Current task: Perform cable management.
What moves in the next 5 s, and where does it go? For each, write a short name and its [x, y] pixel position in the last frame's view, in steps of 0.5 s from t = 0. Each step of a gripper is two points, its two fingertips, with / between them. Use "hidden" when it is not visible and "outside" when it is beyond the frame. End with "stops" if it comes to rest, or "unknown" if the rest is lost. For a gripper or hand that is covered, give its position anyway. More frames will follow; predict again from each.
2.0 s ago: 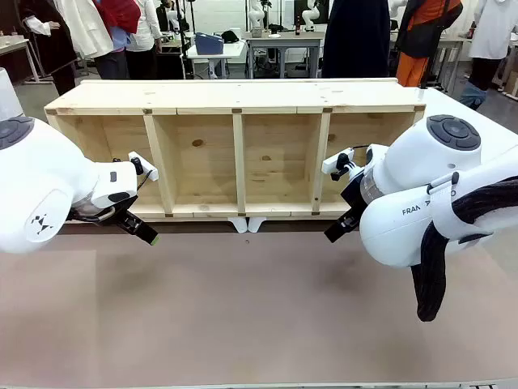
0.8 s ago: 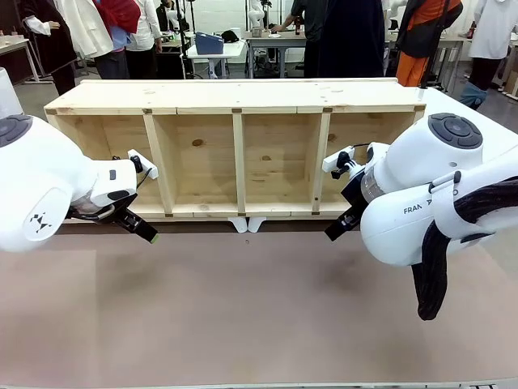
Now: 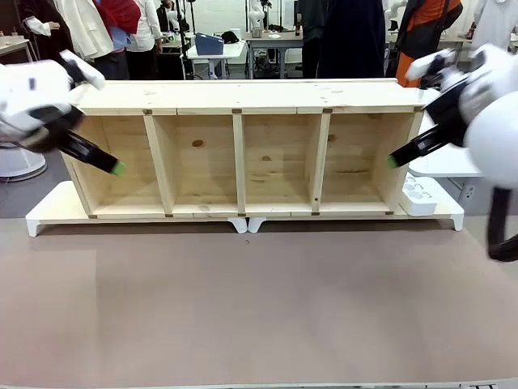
robot's left gripper: [136, 176]/[105, 157] [31, 116]/outside outside outside stops
robot's right gripper: [423, 146]/[390, 163] outside/[479, 126] outside/[505, 124] stops

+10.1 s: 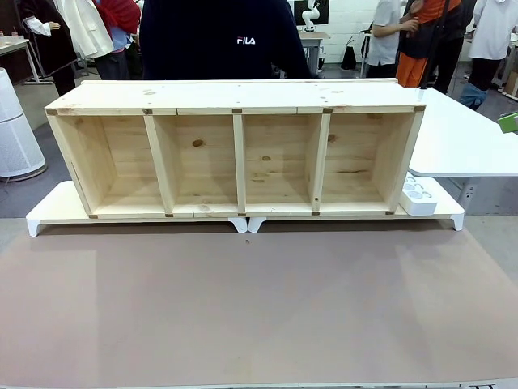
black power cable with plug: hidden hidden hidden hidden hidden hidden [170, 226] [168, 230] [164, 232] [161, 234] [158, 237]

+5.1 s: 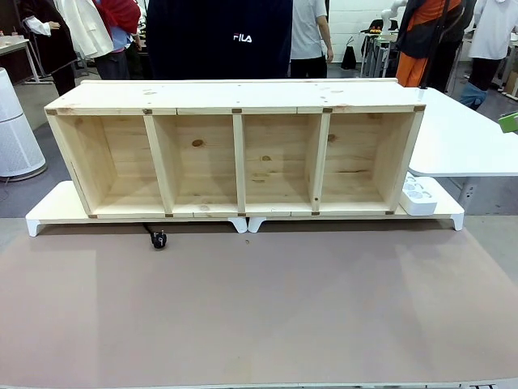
black power cable with plug: [157, 237] [159, 246] [162, 255] [158, 257] stops
robot's right gripper: outside/[503, 125] outside/[503, 125] outside/[503, 125] outside/[503, 125] outside/[503, 125] outside/[503, 125] outside/[503, 125] outside/[503, 124] [515, 87]/[476, 113] [450, 72]/[419, 108] [381, 63]/[352, 100]

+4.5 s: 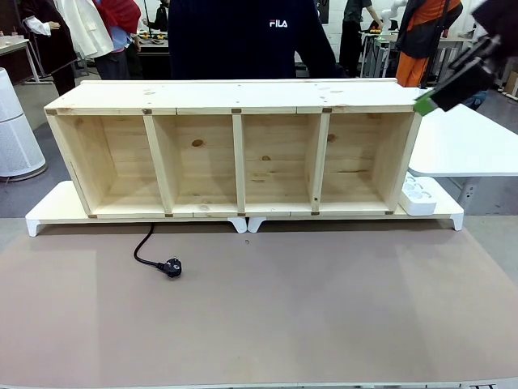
robot's right gripper: [450, 72]/[419, 108] [381, 63]/[352, 100] [307, 94]/[278, 127] [262, 112]/[234, 145] [233, 114]/[206, 149] [238, 117]/[211, 152] [235, 116]/[209, 151] [179, 123]/[155, 153] [154, 155]/[130, 183] [161, 175]/[133, 200] [163, 203]/[135, 229]

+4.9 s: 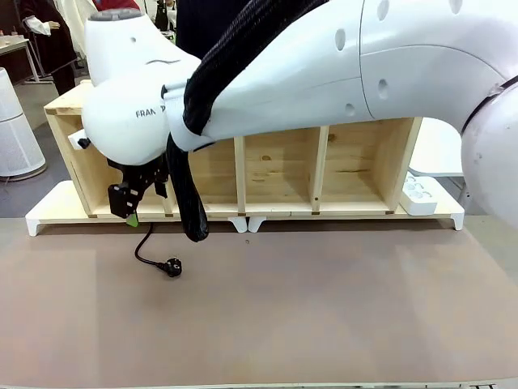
robot's right gripper: [162, 198]/[134, 224] [170, 215]/[143, 242] [177, 227]/[150, 254] [173, 243]/[146, 272] [183, 249]/[157, 276] [178, 247]/[151, 274] [179, 247]/[151, 274] [180, 254]/[154, 280] [179, 252]/[153, 278] [181, 257]/[159, 281] [175, 262]/[164, 273]

